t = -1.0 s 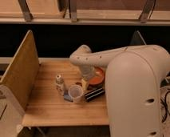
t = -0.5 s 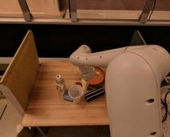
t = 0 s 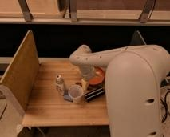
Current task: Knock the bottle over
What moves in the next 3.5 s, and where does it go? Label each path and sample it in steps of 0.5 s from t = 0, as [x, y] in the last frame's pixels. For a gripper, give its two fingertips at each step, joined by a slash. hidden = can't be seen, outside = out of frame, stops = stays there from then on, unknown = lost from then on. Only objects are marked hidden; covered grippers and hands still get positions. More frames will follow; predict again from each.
robot's right gripper: [86, 90]/[98, 78] [86, 90]/[98, 78] [87, 89]/[97, 79] [92, 84]/[95, 81] [88, 74]/[89, 73] [74, 90]/[75, 89] [72, 93]/[73, 91] [61, 94]/[61, 93]

